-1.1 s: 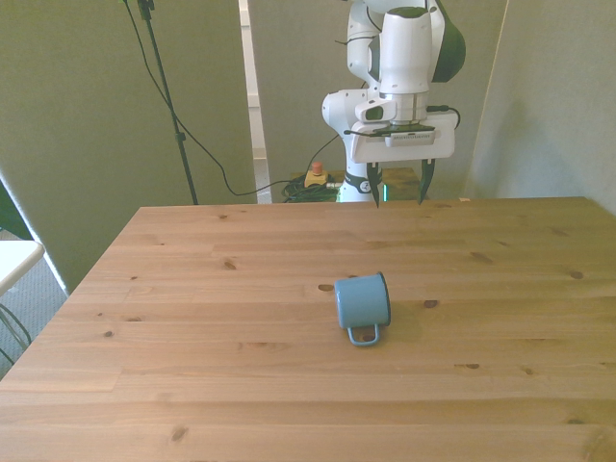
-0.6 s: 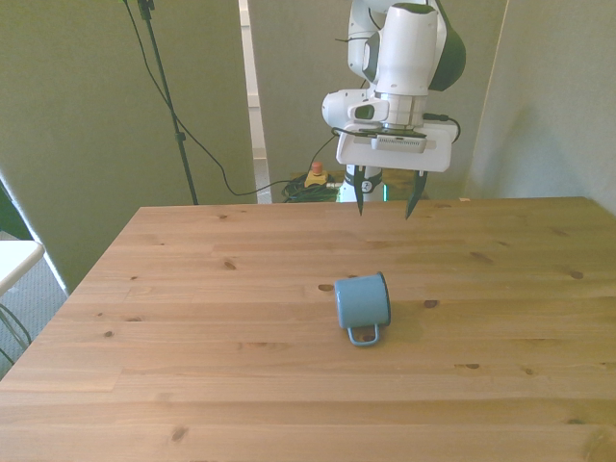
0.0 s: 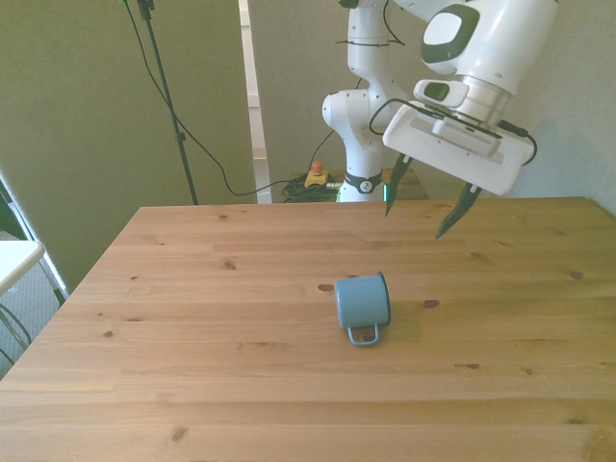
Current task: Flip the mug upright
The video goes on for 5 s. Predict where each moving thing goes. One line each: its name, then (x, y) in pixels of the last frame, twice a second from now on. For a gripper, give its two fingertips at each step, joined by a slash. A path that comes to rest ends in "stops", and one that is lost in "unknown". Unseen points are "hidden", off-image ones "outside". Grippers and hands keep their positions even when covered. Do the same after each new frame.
blue enamel mug: (363, 304) (363, 304) (363, 304) (363, 304) (363, 304) (363, 304) (360, 307) (357, 311) (356, 315) (368, 308) (401, 287)
gripper: (390, 211)/(437, 232) (396, 218)/(438, 246) (407, 256)/(443, 287) (389, 258)/(422, 293) (374, 257)/(404, 293) (355, 257)/(384, 295) (348, 256)/(376, 295) (353, 265)/(370, 289) (358, 277)/(364, 285) (364, 277)/(364, 277) (395, 252)/(395, 252)

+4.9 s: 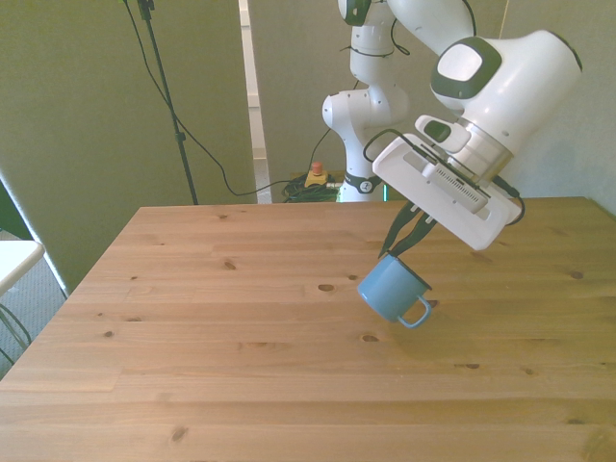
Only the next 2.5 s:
blue enamel mug: (395, 290) (426, 275) (433, 280) (435, 282) stops
gripper: (387, 254)/(387, 254) (415, 245)/(415, 245) (413, 257)/(413, 257) (411, 266)/(411, 266) (408, 265)/(413, 265) (393, 234)/(415, 235)

